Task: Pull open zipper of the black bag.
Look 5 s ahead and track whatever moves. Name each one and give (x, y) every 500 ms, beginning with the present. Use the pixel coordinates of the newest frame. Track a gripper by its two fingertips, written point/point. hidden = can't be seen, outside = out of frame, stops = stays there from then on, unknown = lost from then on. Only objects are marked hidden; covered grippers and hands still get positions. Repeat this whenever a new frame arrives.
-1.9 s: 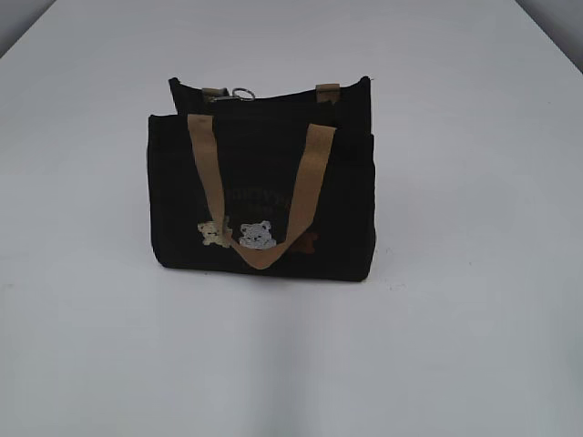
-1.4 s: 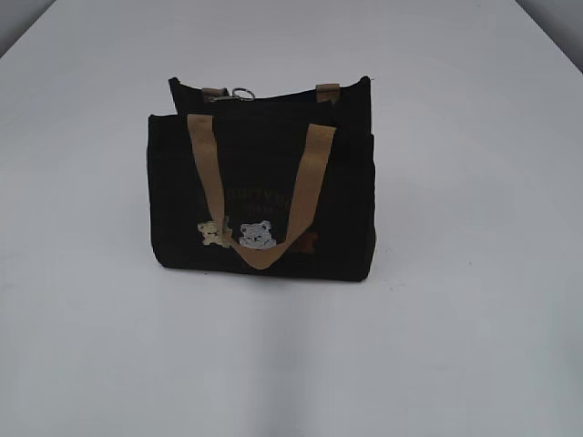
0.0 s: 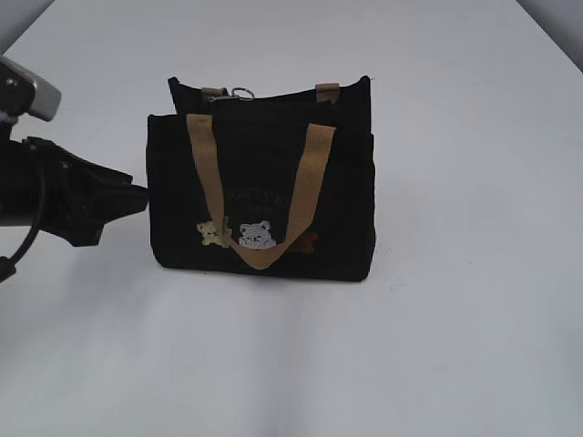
robot's left gripper: (130, 182)/(144, 197) (150, 158)/(165, 176) (134, 144)/(153, 167) (169, 144)/(184, 163) (181, 152)/(185, 156) stops
robot's right gripper: outside outside outside outside (572, 162)/outside (302, 23)/(322, 12) (245, 50)/(265, 41) (223, 83)/(242, 74) (237, 92)/(238, 92) (257, 58)/(257, 58) (257, 60)/(257, 59)

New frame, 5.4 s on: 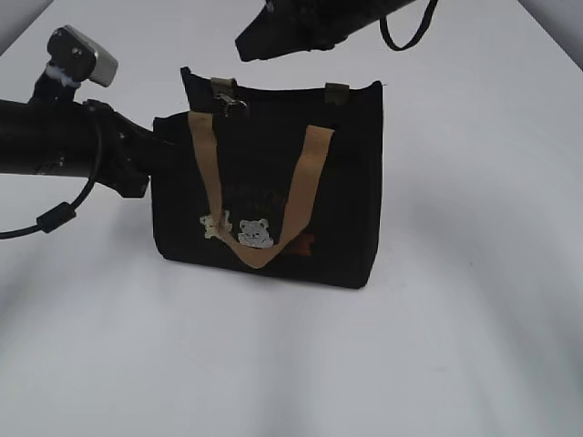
metal ring zipper pull: (233, 106) (234, 107) (234, 109) (271, 108) (337, 102) (386, 91) hidden hidden hidden hidden hidden
robot's left gripper: (178, 150)/(181, 154) (178, 150)/(181, 154) (178, 150)/(181, 154) (178, 151)/(181, 155) (176, 150)/(180, 154) (140, 127)/(164, 136) (4, 88)/(39, 78) outside outside stops
robot's right gripper: (247, 45)/(261, 45) (243, 57)/(261, 58) (223, 104)/(237, 94) (248, 91)/(248, 91) (353, 89)/(353, 89) (384, 86)/(404, 88) (504, 133)/(543, 130) outside outside stops

